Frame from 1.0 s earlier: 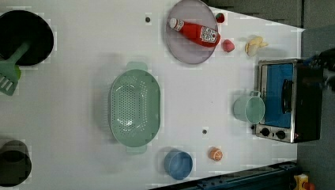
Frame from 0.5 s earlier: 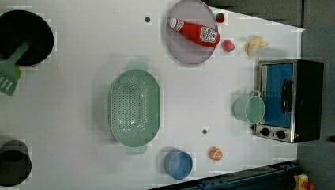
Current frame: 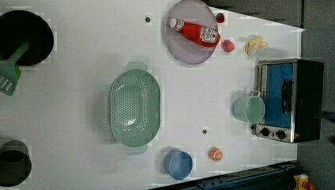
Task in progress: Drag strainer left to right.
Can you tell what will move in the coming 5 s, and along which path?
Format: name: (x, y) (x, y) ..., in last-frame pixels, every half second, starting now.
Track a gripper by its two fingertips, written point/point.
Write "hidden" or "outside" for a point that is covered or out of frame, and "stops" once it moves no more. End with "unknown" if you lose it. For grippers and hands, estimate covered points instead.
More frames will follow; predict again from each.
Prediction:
green oval strainer: (135, 108) (135, 108) (135, 108) (135, 108) (135, 108) (141, 109) (161, 100) (180, 101) (200, 103) (216, 104) (224, 103)
black robot gripper: (315, 114)/(326, 141) (199, 108)/(214, 131) (163, 99)/(176, 124) (147, 92)/(155, 117) (142, 95)/(147, 119) (147, 95)/(152, 119) (170, 89)/(172, 113) (187, 90)/(188, 113) (204, 93)/(204, 115) (218, 94)/(219, 114) (227, 93)/(229, 114)

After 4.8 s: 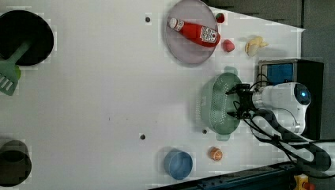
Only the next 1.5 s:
black robot gripper: (225, 93)/(227, 113) (229, 94)/(232, 115) (239, 94)/(248, 114) (304, 88)/(314, 112)

